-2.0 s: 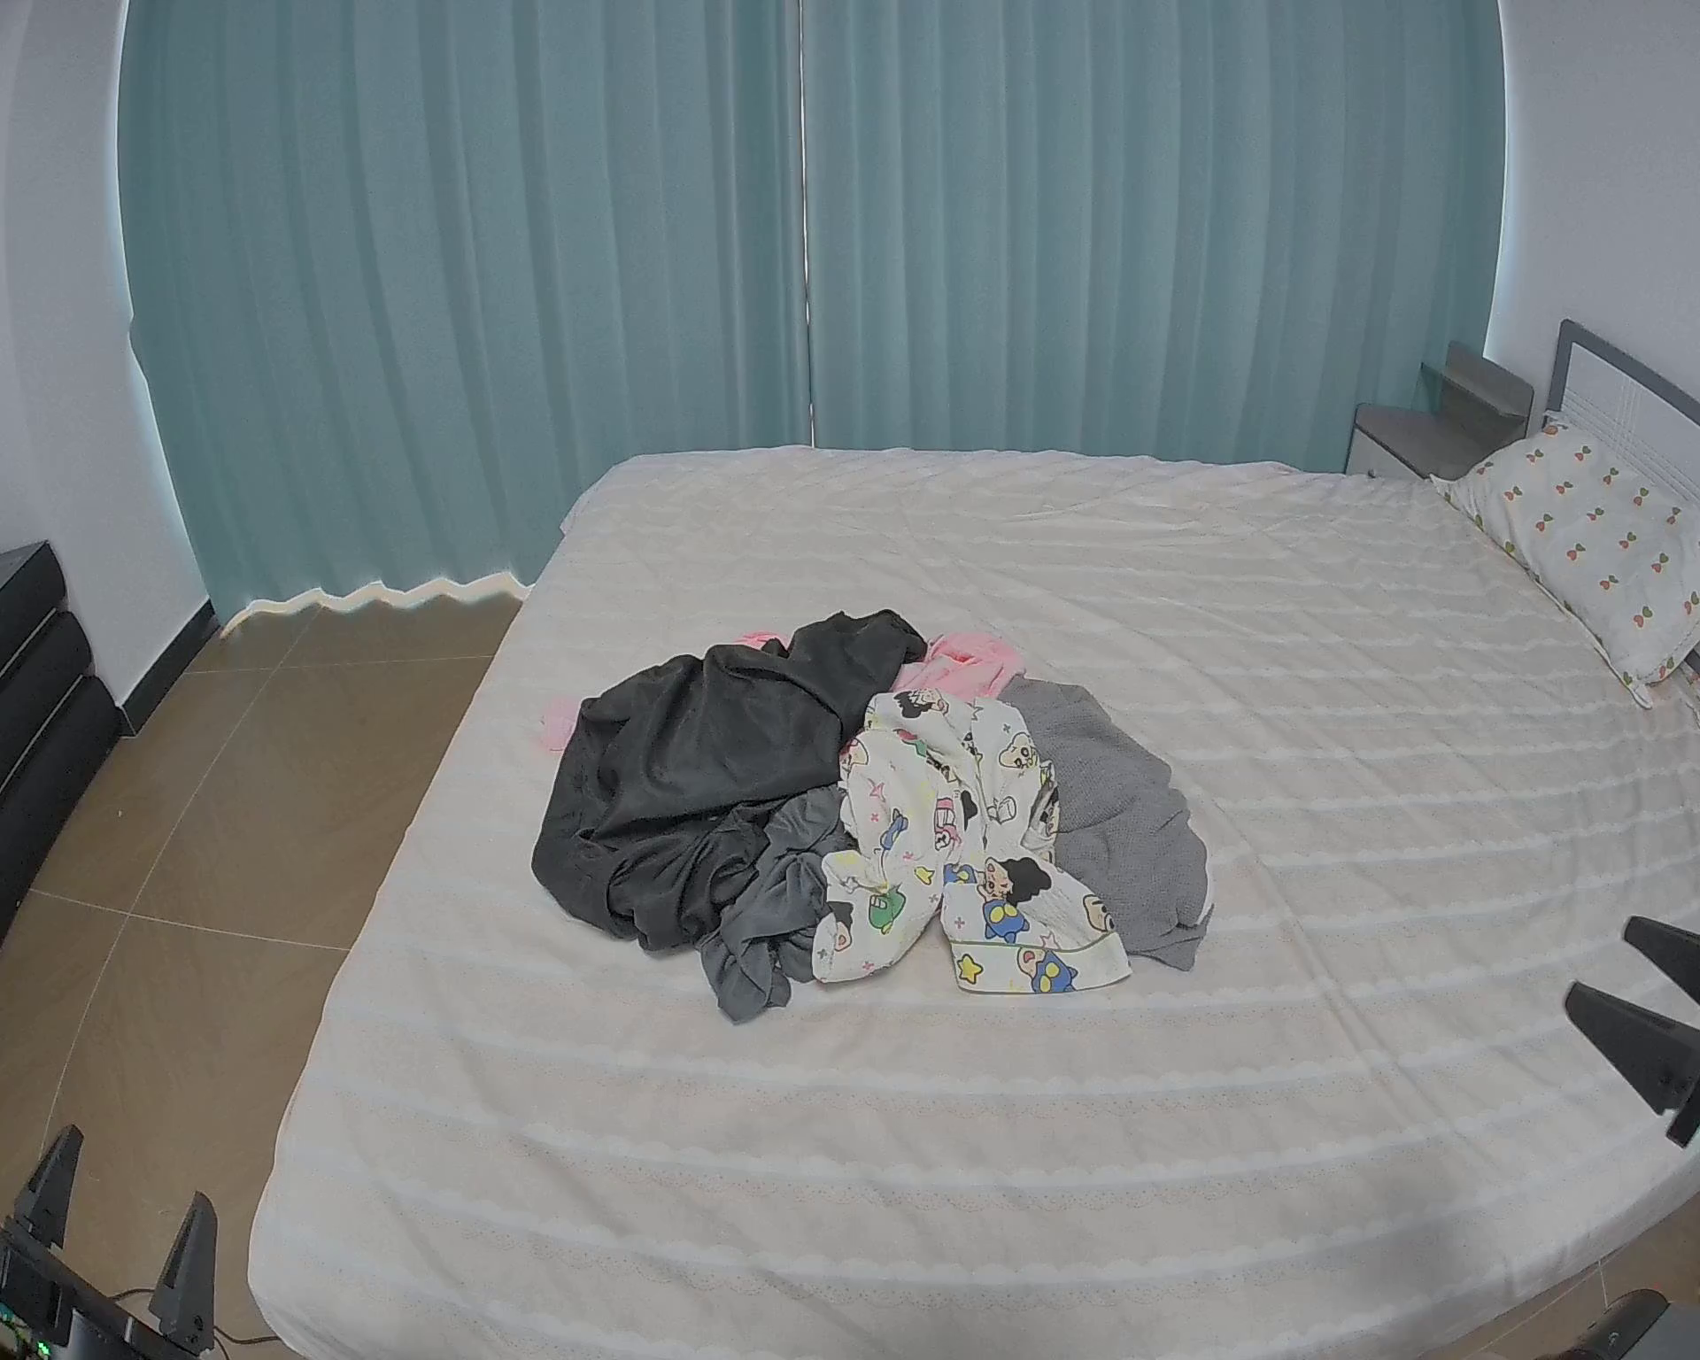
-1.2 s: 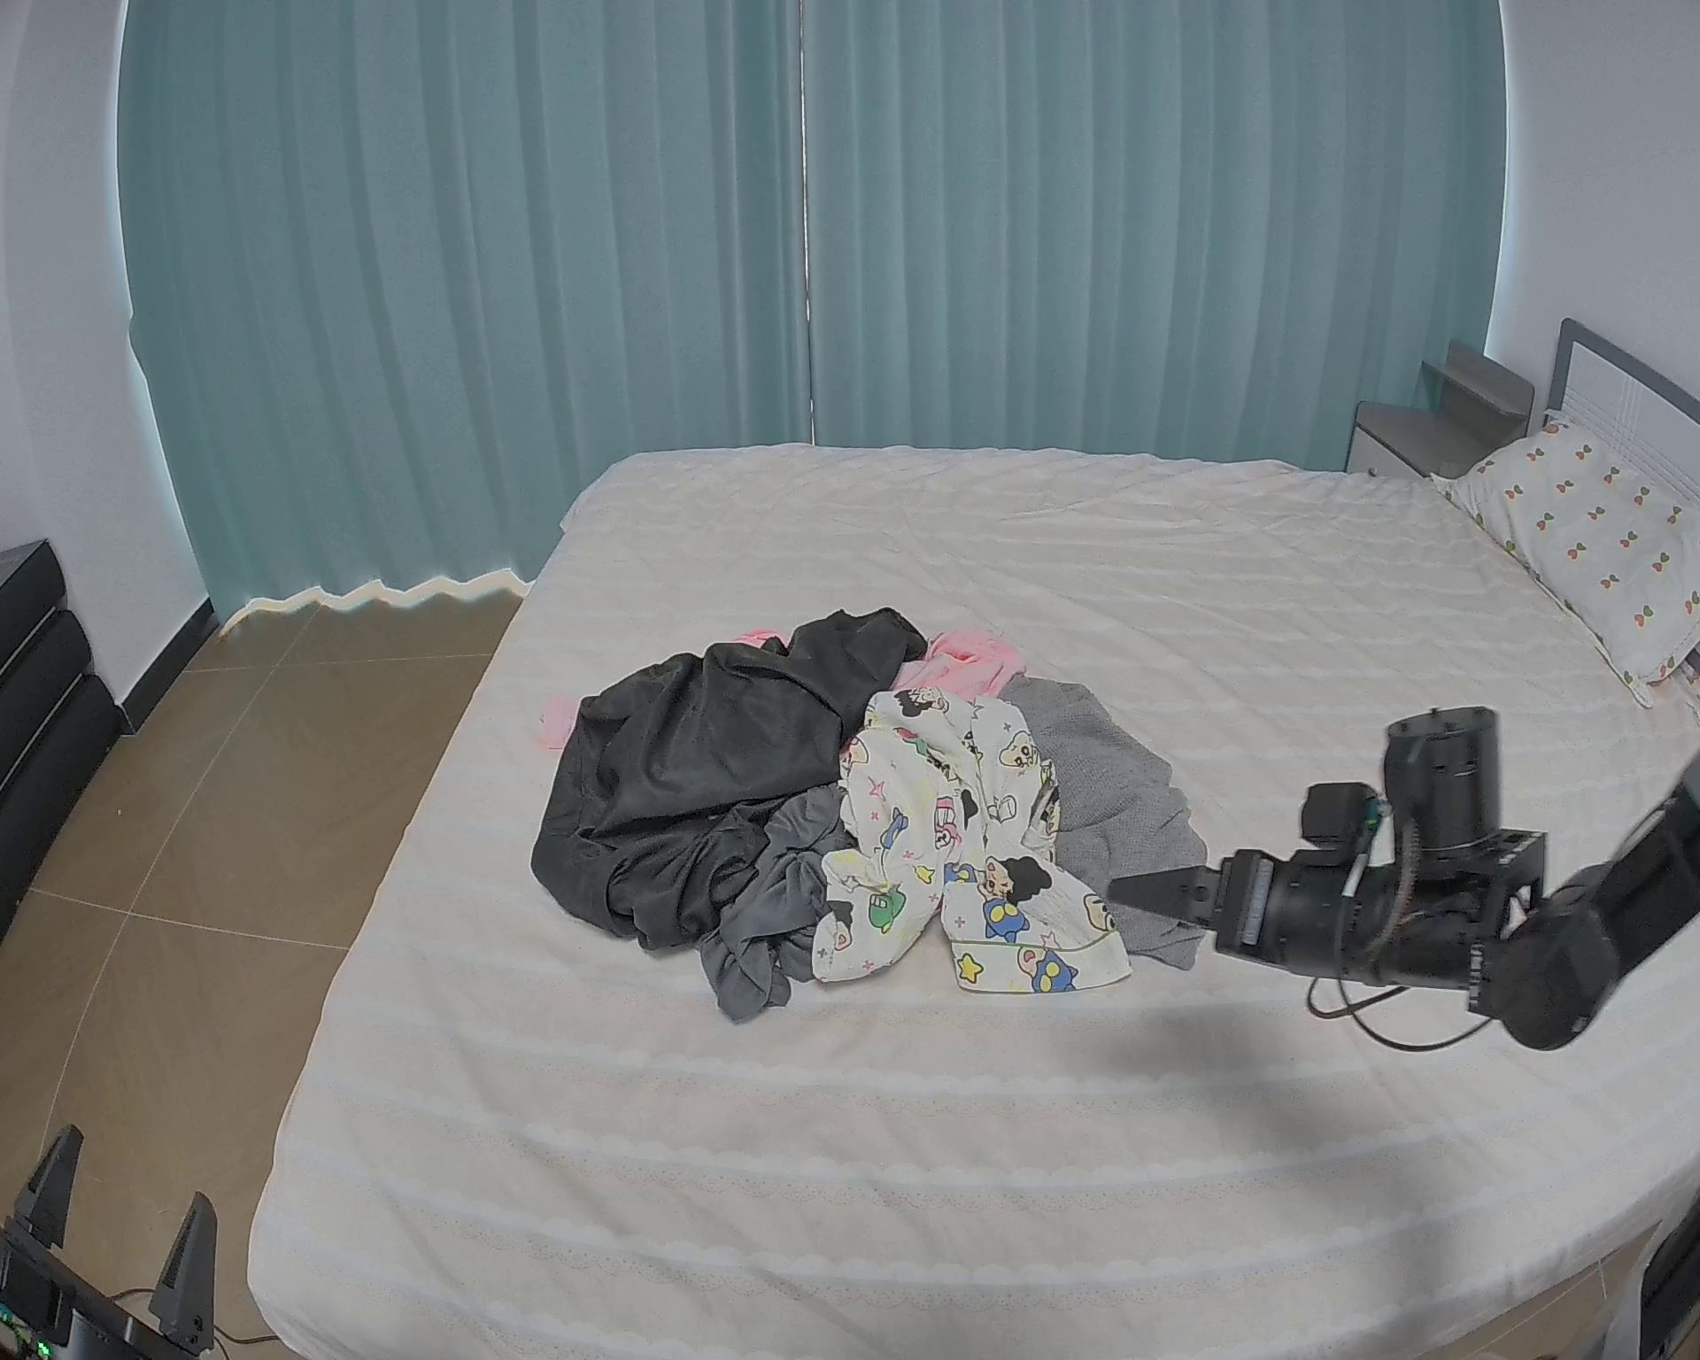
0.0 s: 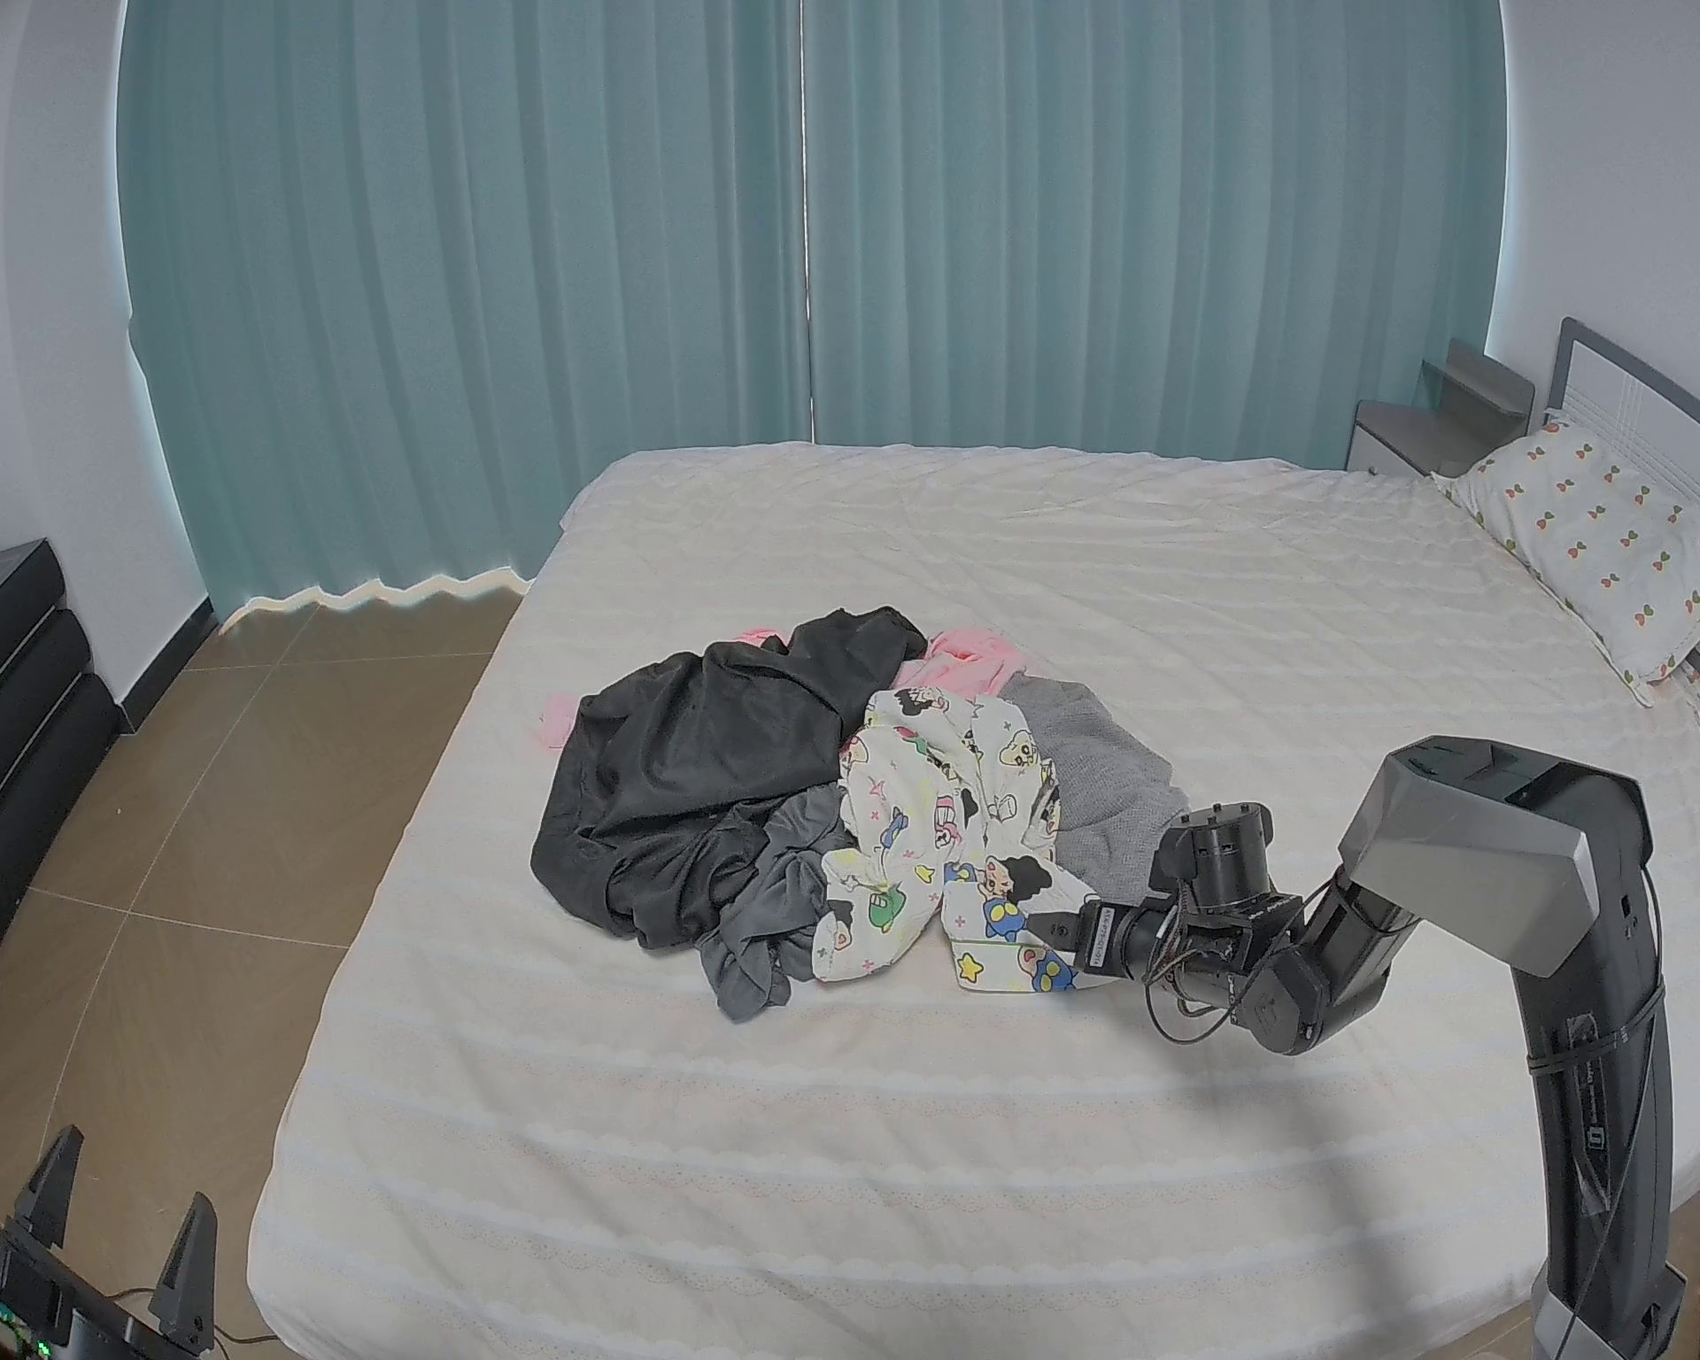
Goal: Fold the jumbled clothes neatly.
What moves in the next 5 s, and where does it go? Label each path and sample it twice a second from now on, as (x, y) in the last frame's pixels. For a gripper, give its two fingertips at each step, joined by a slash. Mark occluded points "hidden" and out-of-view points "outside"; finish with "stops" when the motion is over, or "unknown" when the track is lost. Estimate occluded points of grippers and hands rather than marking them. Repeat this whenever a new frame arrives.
robot's right gripper: (1033, 924)/(1129, 935) (1005, 939)/(1104, 945) (1009, 932)/(1111, 930) (1006, 962)/(1054, 957) (1031, 979)/(1035, 978) (1024, 965)/(1028, 965) (1030, 974)/(1045, 973) (967, 959)/(1080, 946) (975, 971)/(1014, 969) (985, 973)/(991, 975) (1017, 942)/(1022, 944)

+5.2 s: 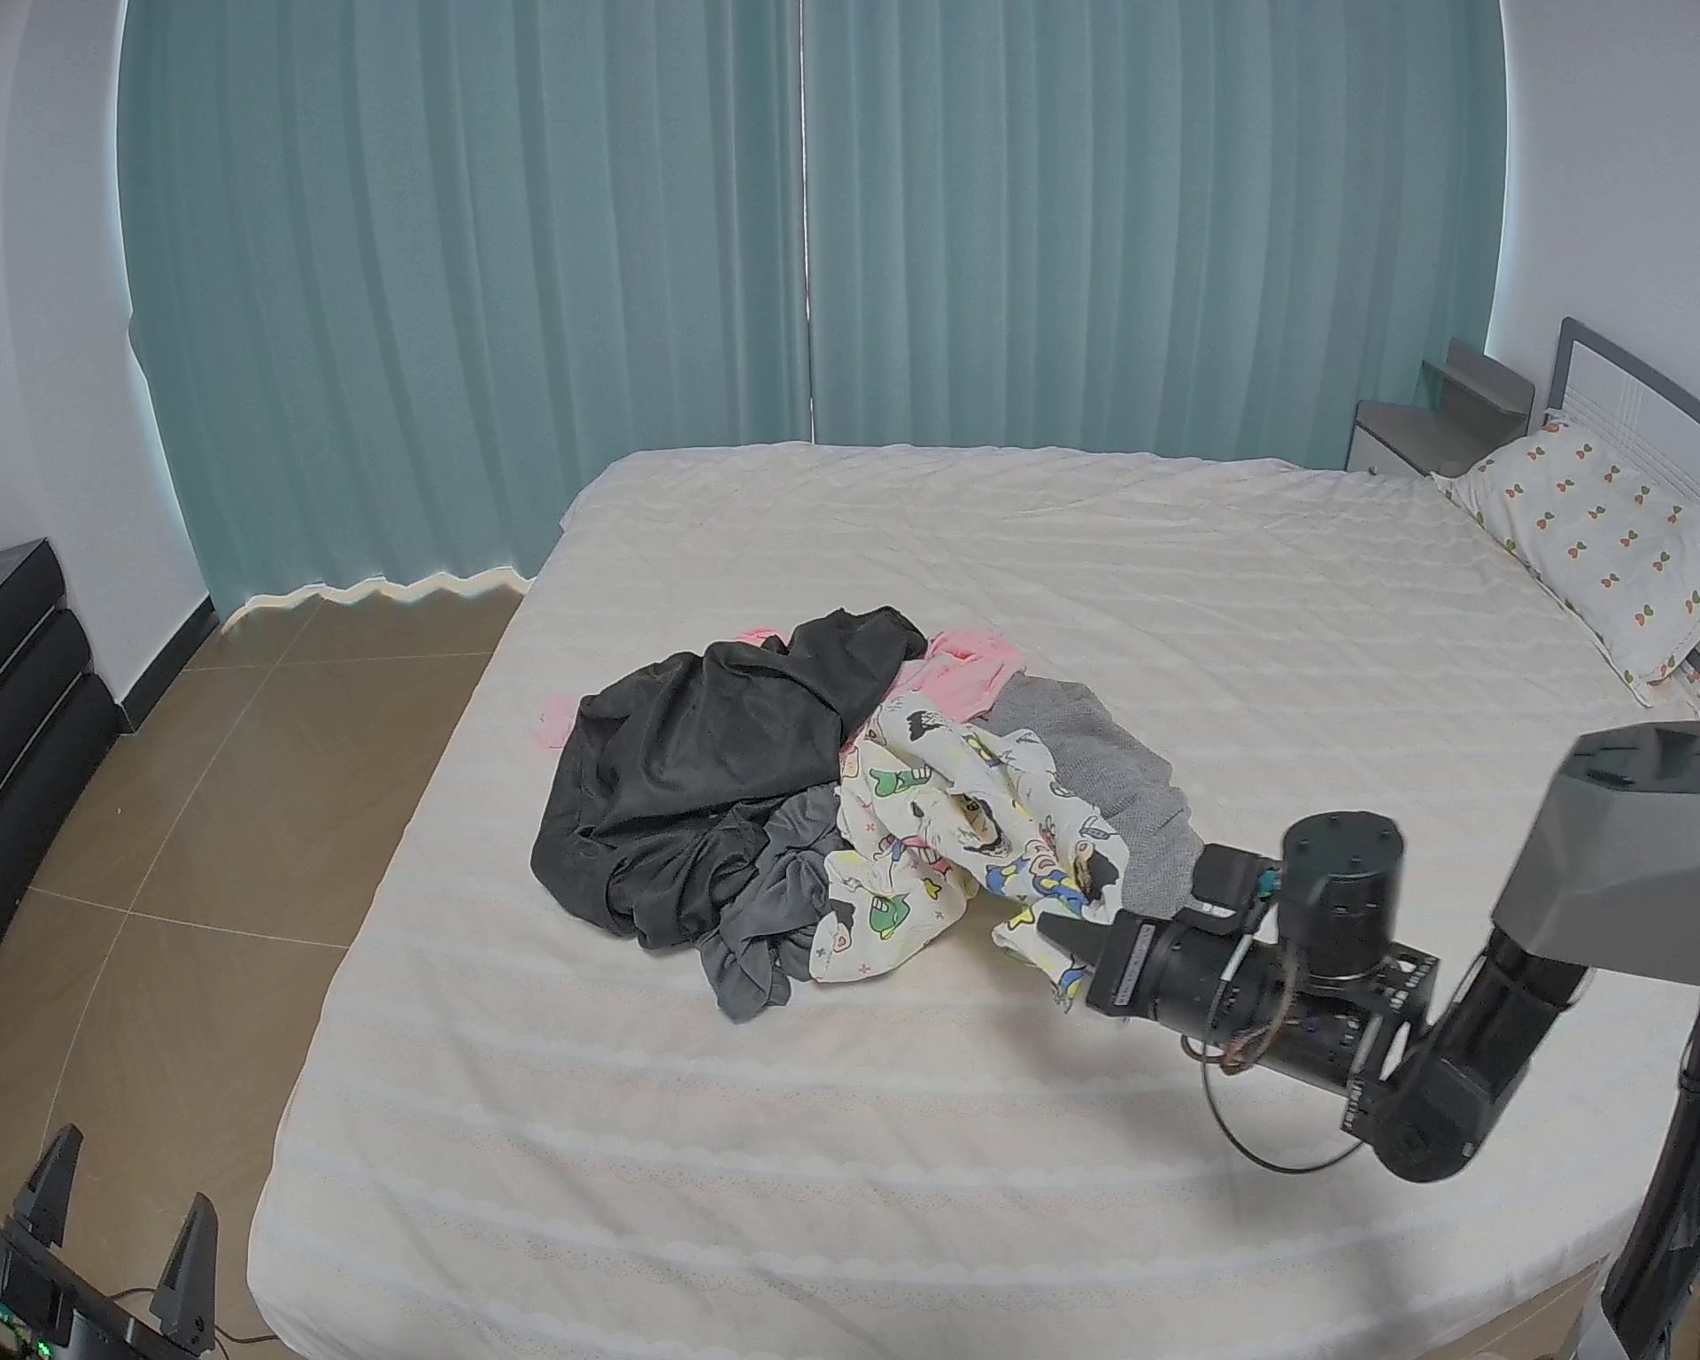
white cartoon-print pajama shirt: (956, 845) (1025, 903) (1069, 938) (1099, 938) (1125, 942) (1160, 948) (1192, 944) (1207, 931) (1204, 926) (1224, 914) (1235, 922)
robot's left gripper: (79, 1131)/(202, 1197) (63, 1107)/(184, 1182) (105, 916)/(209, 1036) (534, 918)/(668, 1042) (829, 1025)/(998, 1122) (849, 987)/(1025, 1061) (828, 1036)/(998, 1106) (732, 1104)/(894, 1185) (704, 1127)/(860, 1220) (747, 1138)/(900, 1225) (769, 1138)/(914, 1200)
robot's right gripper: (1061, 906)/(1065, 907) (1168, 813)/(1171, 812) (1196, 776)/(1199, 774) (1230, 723)/(1232, 720) (1251, 674)/(1252, 671) (1305, 645)/(1302, 641) (1340, 530)/(1335, 531) (1374, 466)/(1370, 469) (1380, 455)/(1377, 457) (1414, 435)/(1409, 438) (1446, 429)/(1440, 432)

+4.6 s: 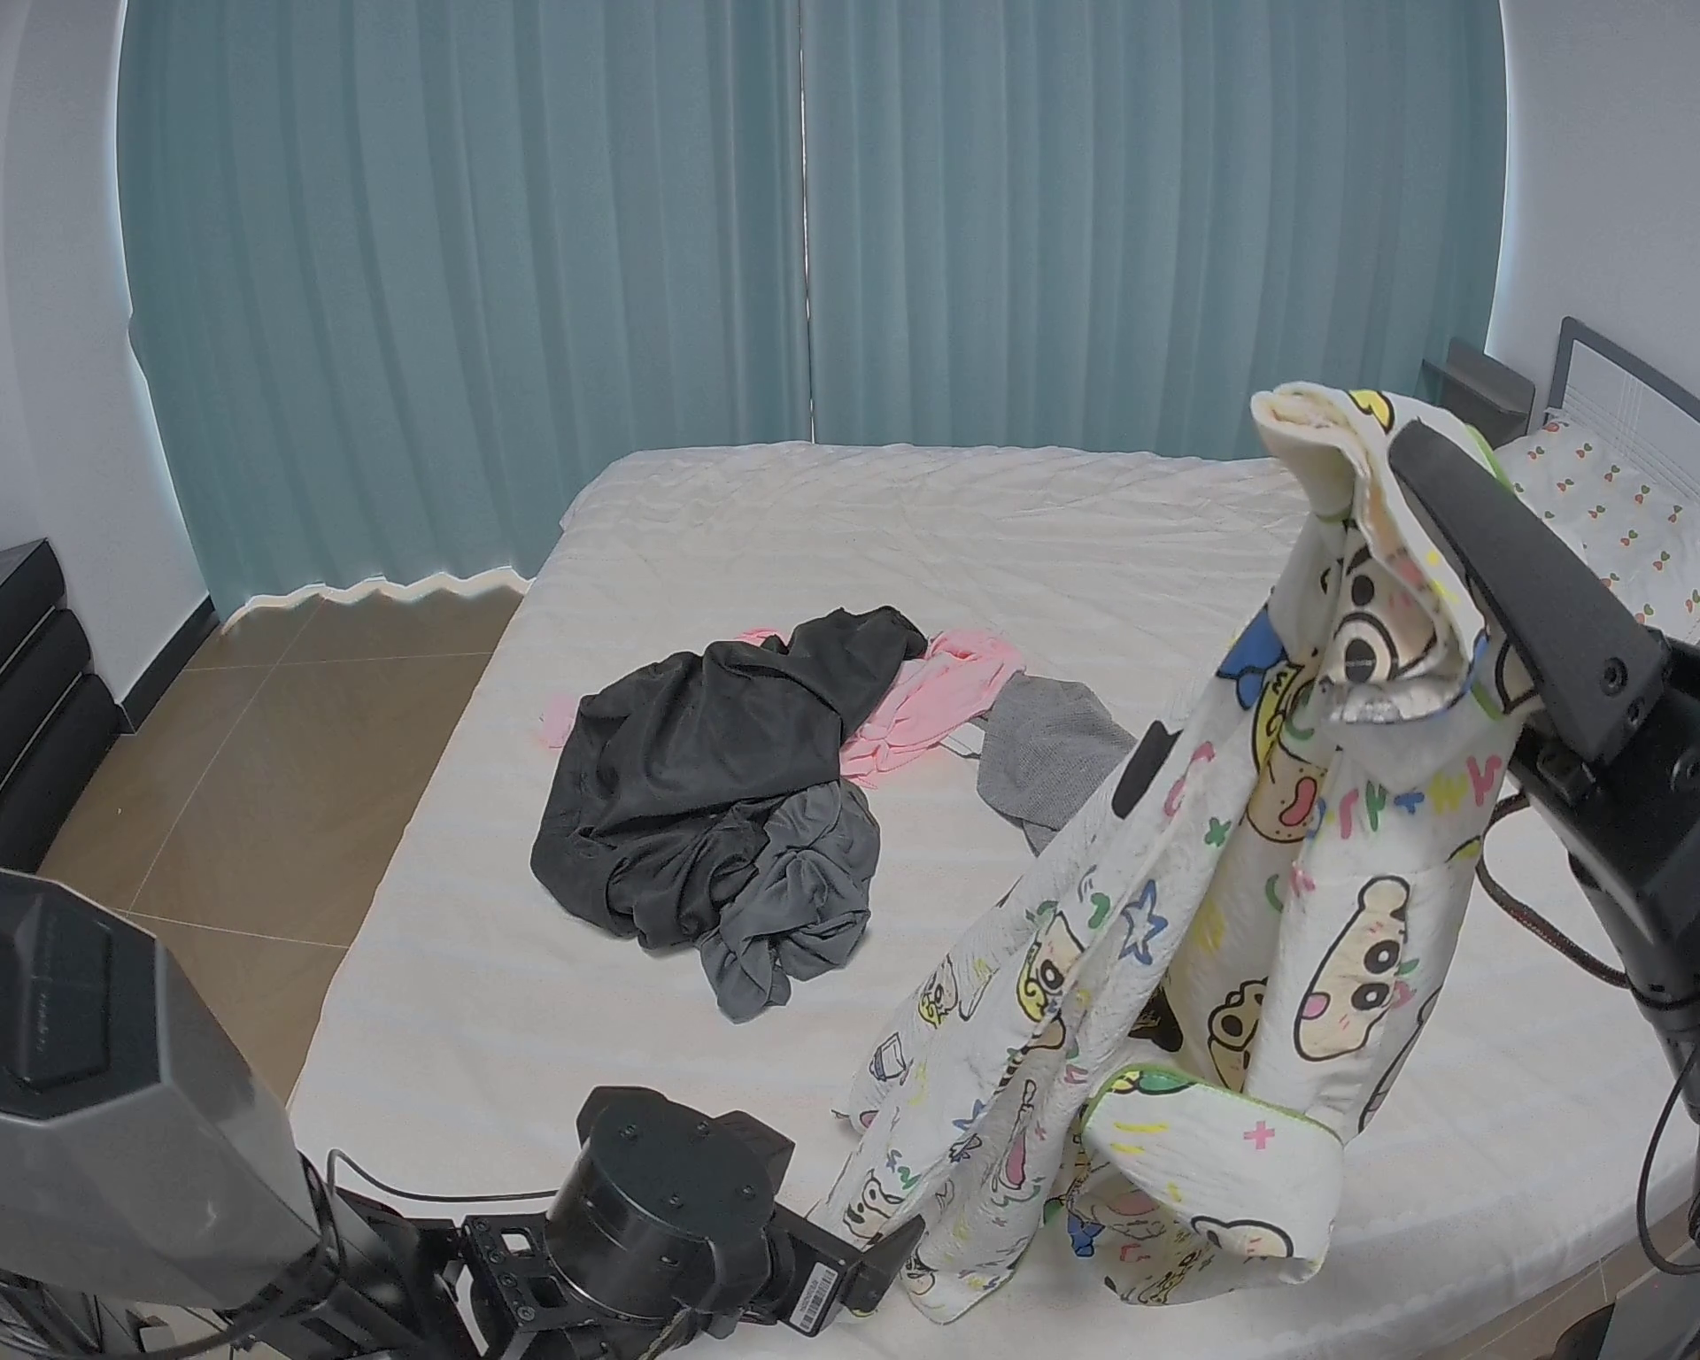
white cartoon-print pajama shirt: (1230, 911) (1236, 924) (1220, 945) (1117, 924) (966, 829) (899, 794) (907, 782) (924, 773) (935, 775) (942, 770) (954, 789)
robot's left gripper: (756, 1132)/(911, 1214) (783, 1150)/(888, 1193) (794, 1134)/(801, 1136) (588, 831)/(595, 830) (293, 543)/(299, 539) (257, 540)/(262, 535) (260, 556)/(265, 552) (264, 552)/(268, 547) (268, 556)/(272, 551) (273, 561)/(277, 556) (285, 569)/(289, 564)
robot's right gripper: (1423, 433)/(1418, 436) (1450, 428)/(1443, 431) (1415, 467)/(1411, 469) (1387, 514)/(1389, 516) (1429, 380)/(1431, 383) (1392, 405)/(1395, 407) (1404, 384)/(1407, 387) (1457, 341)/(1459, 344) (1469, 333)/(1471, 337) stops

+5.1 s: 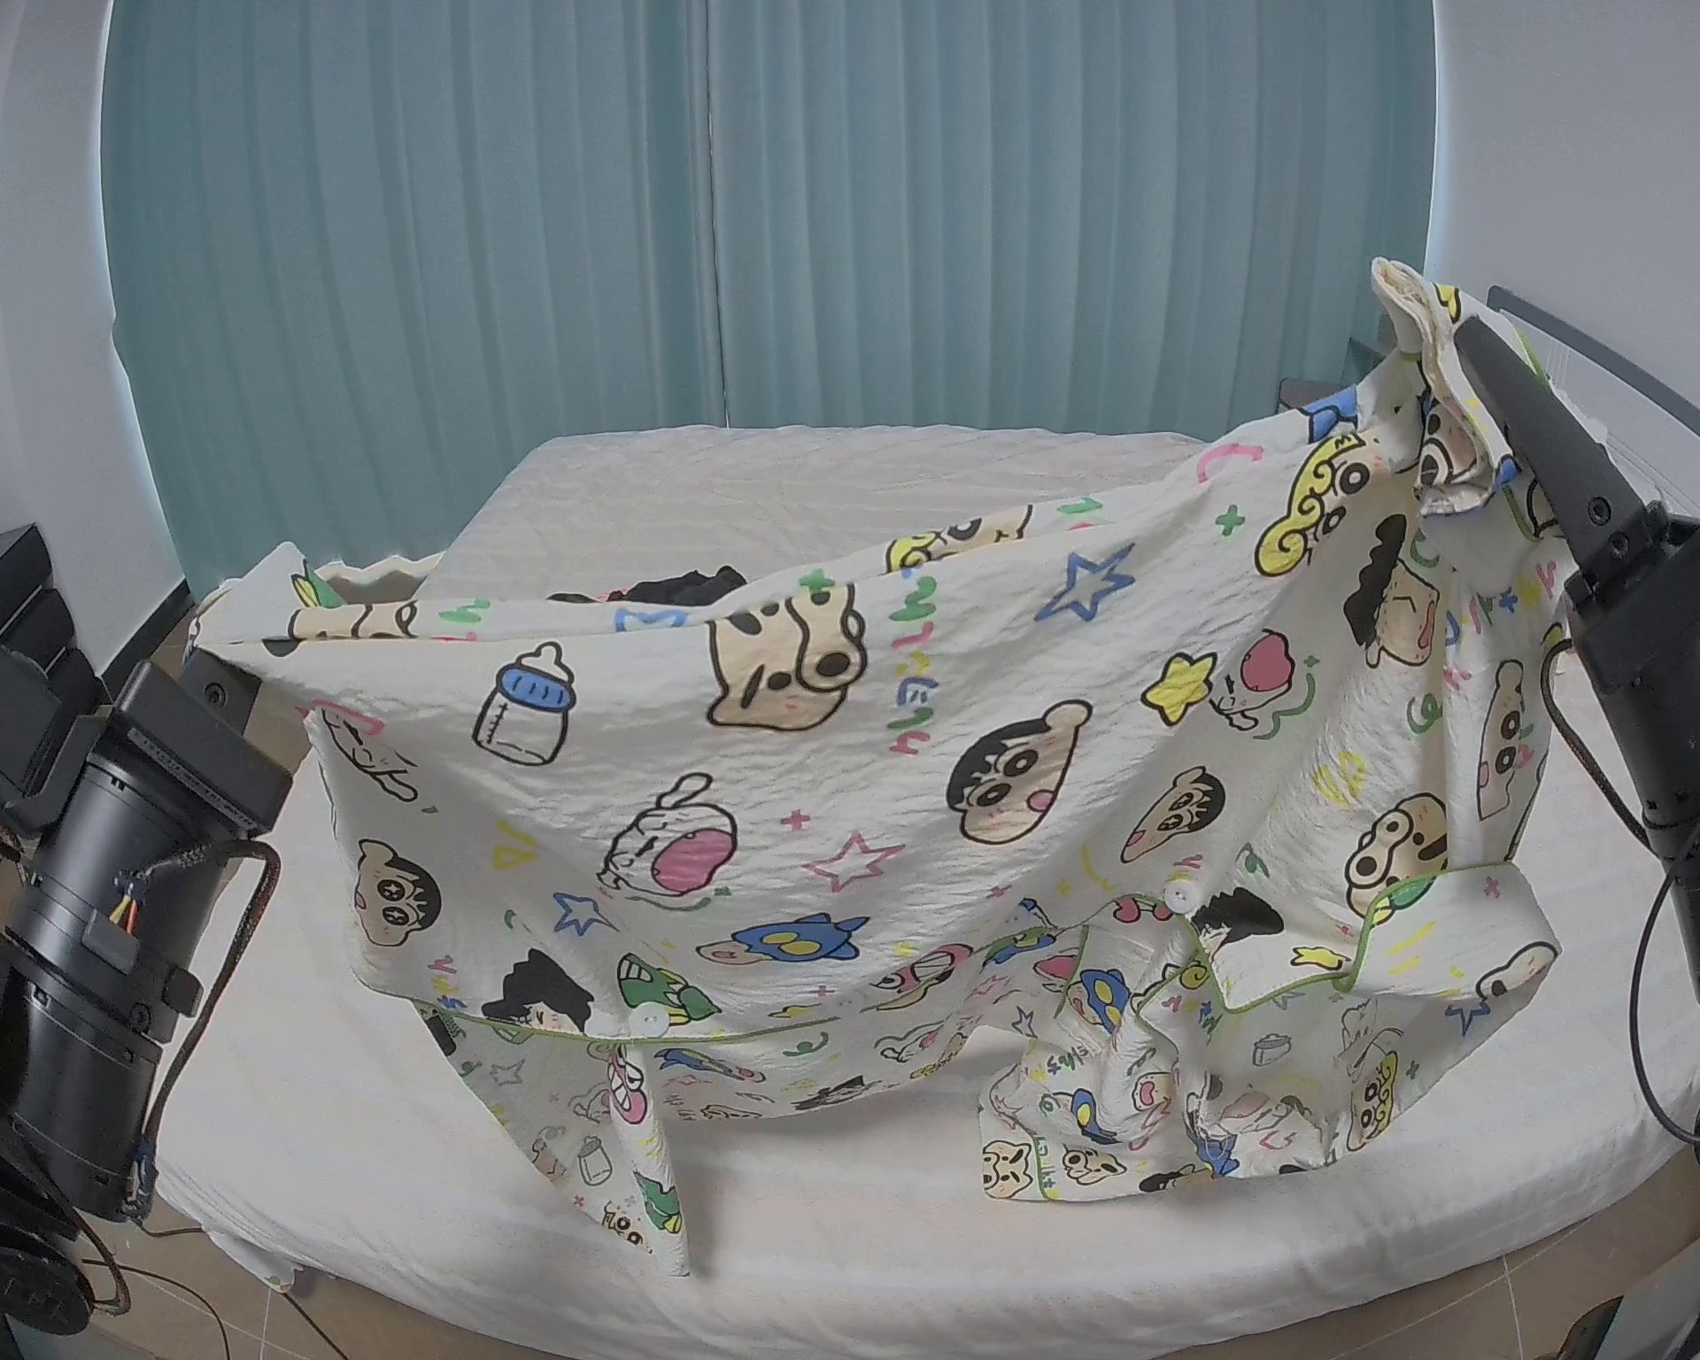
white cartoon-print pajama shirt: (956, 794) (959, 794) (973, 810) (988, 826) (996, 837) (991, 829) (996, 831) (998, 863) (999, 888) (1001, 930) (1001, 993)
robot's left gripper: (285, 570)/(290, 565) (291, 573)/(296, 568) (320, 609)/(325, 605) (333, 619)/(339, 615) (333, 620)/(338, 617) (329, 616)/(335, 612) (327, 613)/(332, 609) (311, 601)/(316, 597) (332, 617)/(337, 613) (367, 636)/(372, 632) (495, 707)/(501, 704)
robot's right gripper: (1475, 328)/(1476, 332) (1476, 327)/(1477, 331) (1481, 323)/(1482, 327) (1474, 333)/(1476, 336) (1475, 343)/(1477, 346) (1481, 340)/(1482, 343) (1501, 351)/(1502, 354) (1520, 408)/(1519, 408) (1512, 435)/(1511, 435) (1474, 494)/(1473, 493) (1318, 644)/(1320, 641)

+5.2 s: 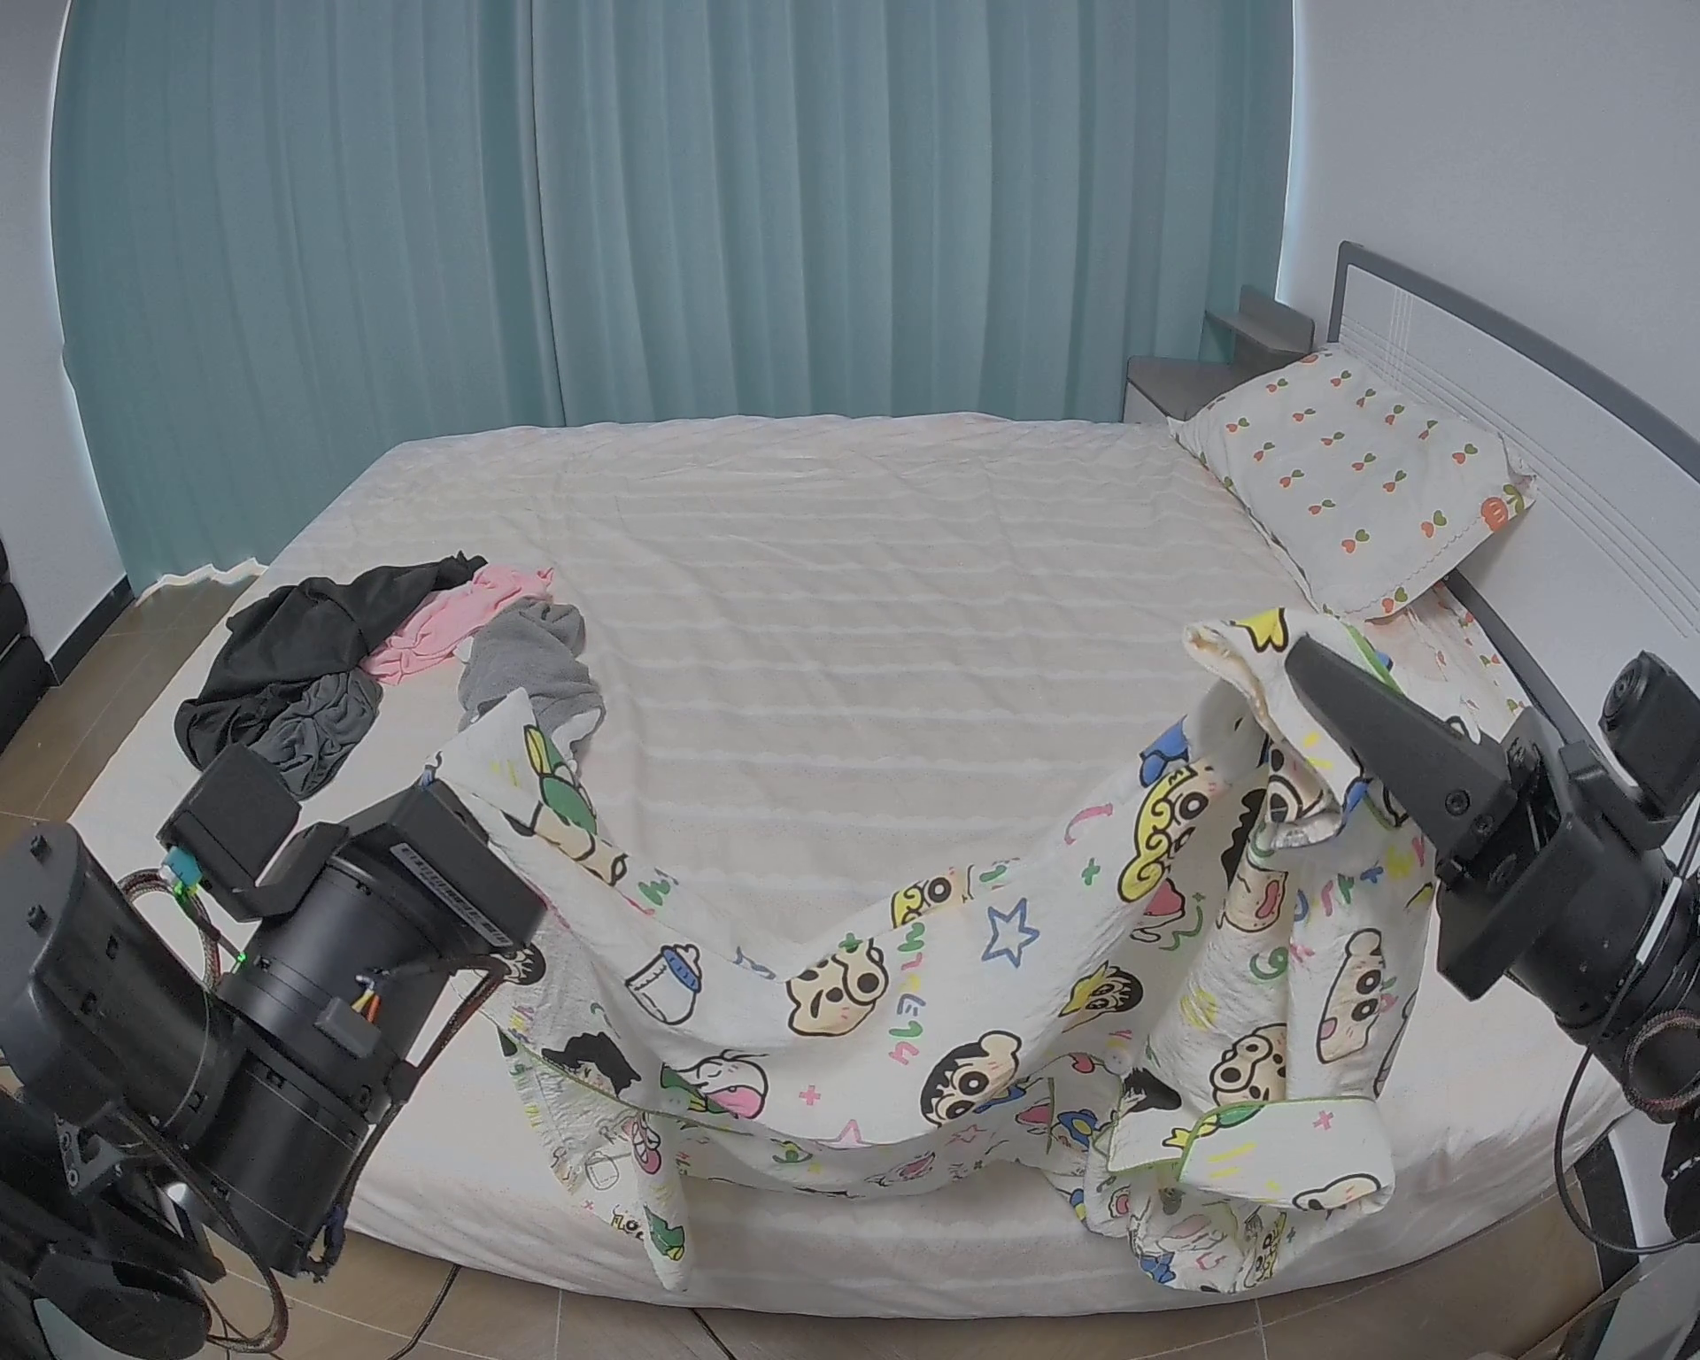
white cartoon-print pajama shirt: (999, 1007) (1020, 992) (1018, 1037) (1005, 1133) (1086, 1231) (1037, 1074) (977, 967) (972, 957) (969, 982) (953, 1007) (951, 1026)
robot's left gripper: (513, 720)/(520, 717) (523, 735)/(529, 732) (465, 696)/(471, 693) (499, 769)/(505, 767) (627, 921)/(634, 919) (543, 803)/(549, 800) (586, 695)/(592, 691) (624, 629)/(630, 625) (663, 679)/(668, 677) (664, 720)/(668, 718) (619, 851)/(691, 831)
robot's right gripper: (1304, 657)/(1306, 654) (1341, 653)/(1342, 649) (1442, 656)/(1439, 651) (1477, 950)/(1470, 941) (1624, 893)/(1608, 889) (1345, 702)/(1342, 704) (1242, 572)/(1244, 575) (1218, 543)/(1221, 546) (1186, 589)/(1190, 591) (1161, 661)/(1165, 663) (1125, 677)/(1183, 708)

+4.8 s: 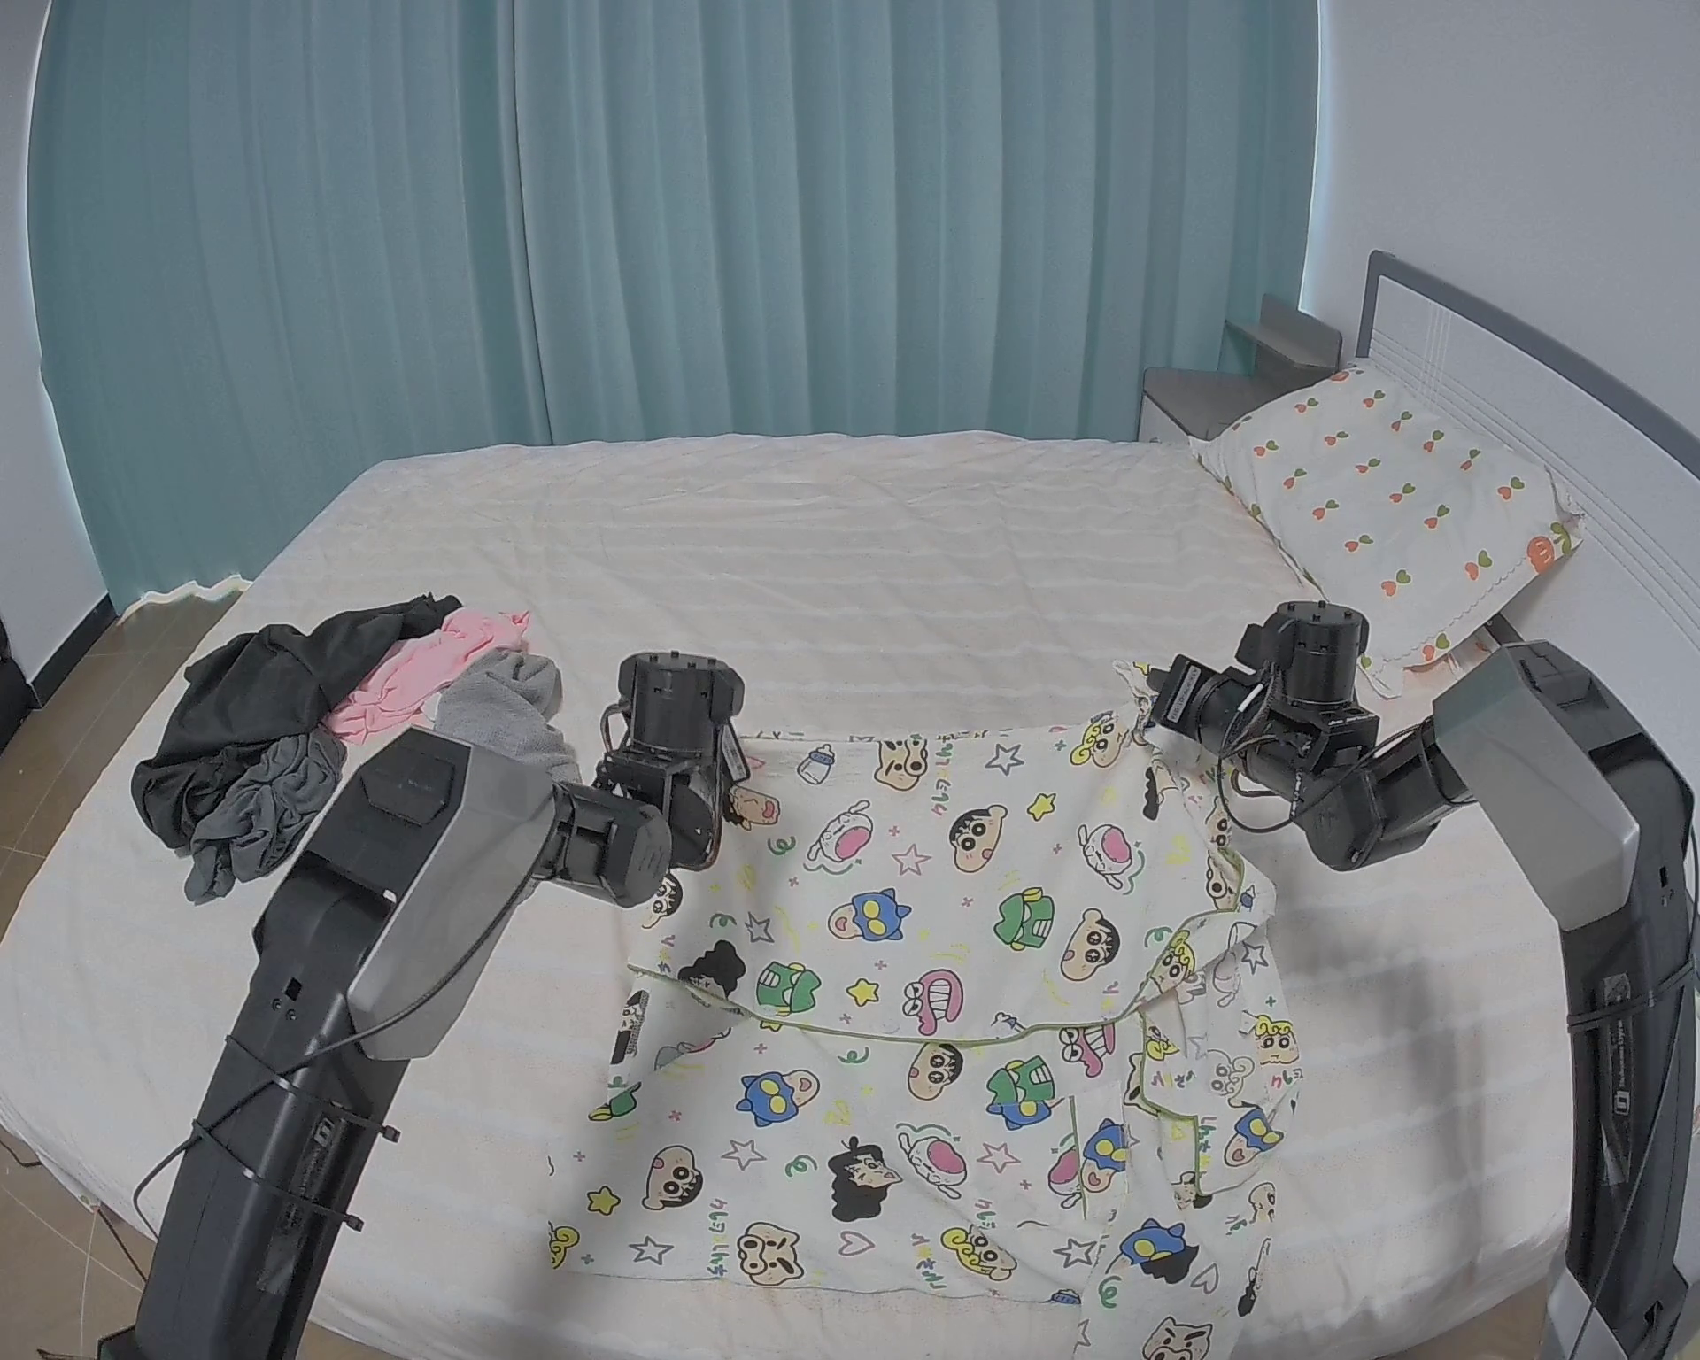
white cartoon-print pajama shirt: (951, 1015) (951, 1049) (919, 1044) (917, 1042) (916, 1041) (916, 1041) (916, 1041) (916, 1041) (927, 1042) (943, 1044) (960, 1046)
robot's left gripper: (661, 770)/(676, 765) (561, 923)/(653, 902) (509, 912)/(598, 889) (547, 856)/(638, 805) (564, 808)/(659, 723) (548, 492)/(667, 351) (494, 692)/(614, 569) (543, 903)/(634, 817) (584, 1069)/(661, 990) (581, 1107)/(657, 1034) (583, 1123)/(659, 1052)
robot's right gripper: (1150, 683)/(1163, 689) (1148, 656)/(1210, 716) (1191, 687)/(1247, 757) (1210, 816)/(1271, 877) (1232, 889)/(1293, 934) (1216, 911)/(1277, 950) (1190, 940)/(1254, 971) (1169, 980)/(1238, 999) (1197, 993)/(1200, 994) (1264, 972)/(1267, 973) (1323, 940)/(1326, 941)

